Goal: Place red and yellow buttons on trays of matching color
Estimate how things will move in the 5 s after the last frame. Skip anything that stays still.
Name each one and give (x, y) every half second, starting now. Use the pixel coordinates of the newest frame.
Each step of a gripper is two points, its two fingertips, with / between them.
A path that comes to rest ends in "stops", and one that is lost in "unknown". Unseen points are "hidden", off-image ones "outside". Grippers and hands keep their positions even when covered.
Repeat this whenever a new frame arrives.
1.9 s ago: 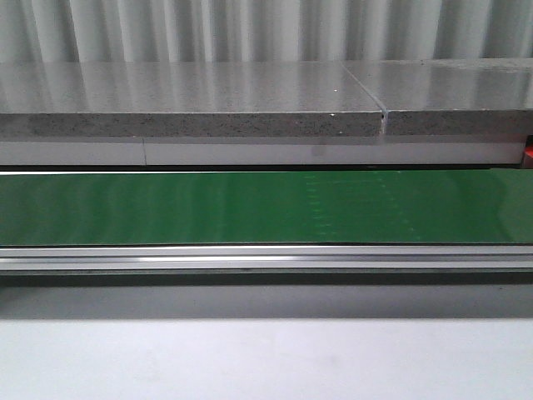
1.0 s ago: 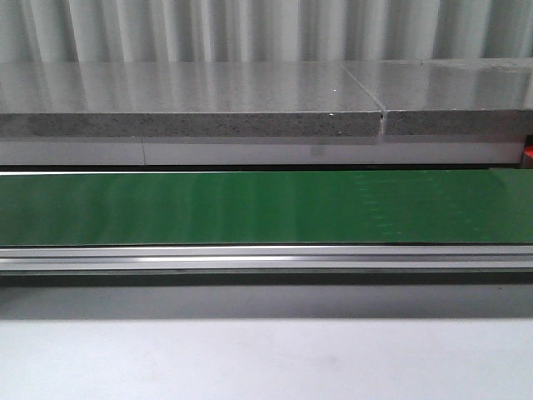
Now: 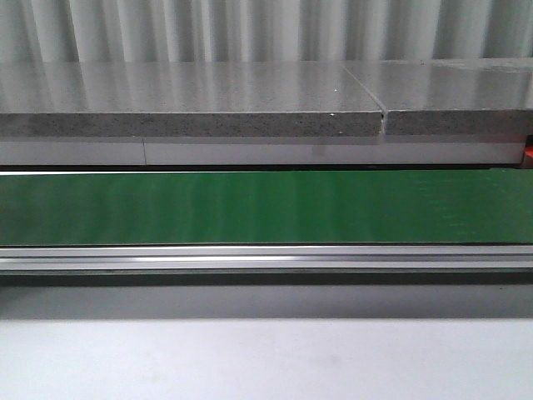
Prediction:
red push button: hidden hidden hidden (13, 177) (40, 176) (77, 175) (110, 174) (141, 174) (175, 174) (208, 174) (242, 173)

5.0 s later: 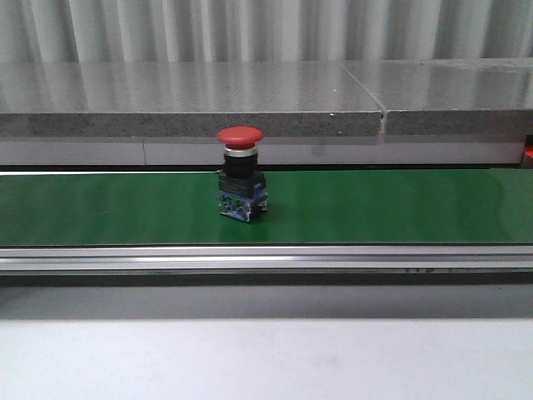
red push button: (242, 173) (276, 173) (310, 173) (342, 173) (376, 173) (410, 172) (445, 172) (478, 172) (502, 163) hidden hidden
yellow push button: hidden hidden hidden hidden (3, 178) (34, 178) (64, 177) (95, 177) (128, 177) (163, 176) (197, 176)

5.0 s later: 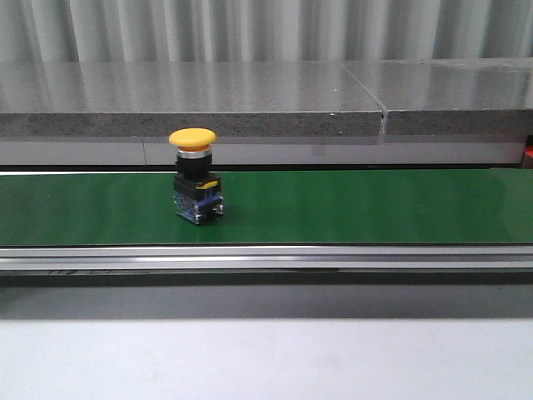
yellow push button: (197, 176) (231, 176) (265, 175) (297, 175) (330, 175) (362, 174) (397, 174) (432, 174) (467, 174) (492, 175) hidden
black robot gripper: outside outside outside outside outside outside outside outside (460, 187)/(481, 173) (472, 186)/(492, 173) outside

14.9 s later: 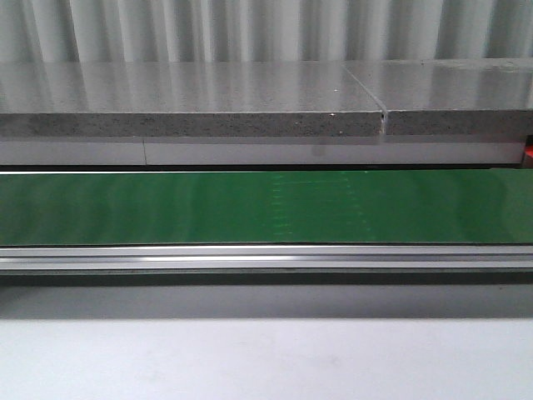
red push button: hidden hidden hidden hidden hidden hidden (5, 178) (22, 177) (56, 177) (90, 176) (124, 176)

